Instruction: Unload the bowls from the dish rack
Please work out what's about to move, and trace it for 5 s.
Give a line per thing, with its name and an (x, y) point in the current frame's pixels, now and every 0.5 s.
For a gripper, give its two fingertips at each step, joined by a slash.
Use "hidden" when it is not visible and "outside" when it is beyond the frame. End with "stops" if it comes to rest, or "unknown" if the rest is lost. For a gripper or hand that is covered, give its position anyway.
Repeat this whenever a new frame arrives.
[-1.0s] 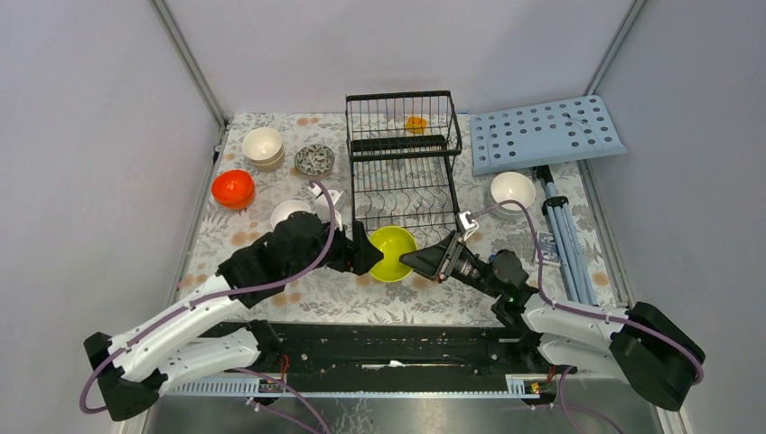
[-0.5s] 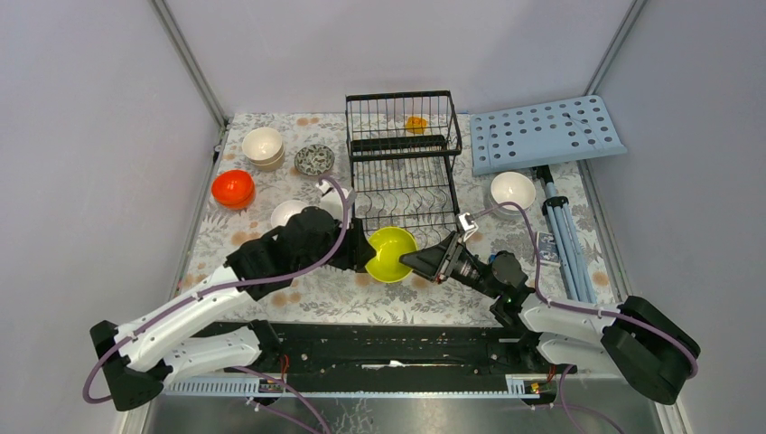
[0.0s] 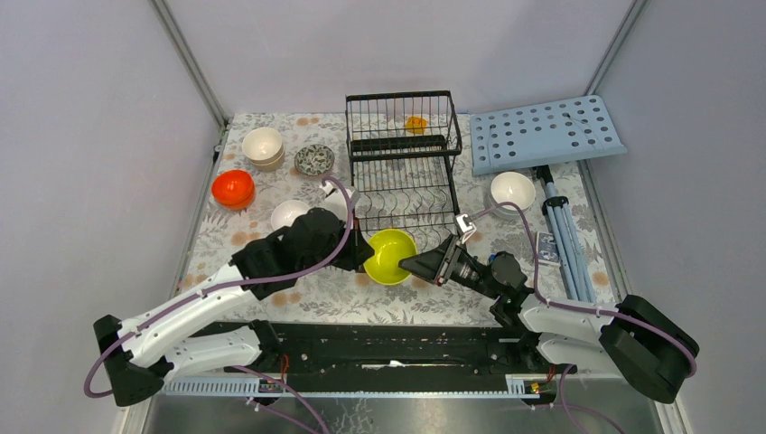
yellow-green bowl: (390, 257) (376, 256) (362, 256) (340, 260) (329, 266) (324, 263) (323, 257) (318, 257) stops
robot's left gripper: (373, 251)/(373, 251) (365, 250)/(365, 250) (350, 247)/(350, 247) (315, 263)/(315, 263) (306, 277)/(306, 277) (306, 278)/(306, 278) (310, 270)/(311, 269) (304, 271)/(304, 271) (297, 272)/(297, 272) (298, 271)/(301, 267) (290, 276)/(310, 254)
robot's right gripper: (399, 260)/(399, 262) (400, 263)/(403, 265) (404, 263)/(418, 258) (420, 268)/(440, 260) (427, 273)/(448, 268) (429, 276)/(450, 271) stops

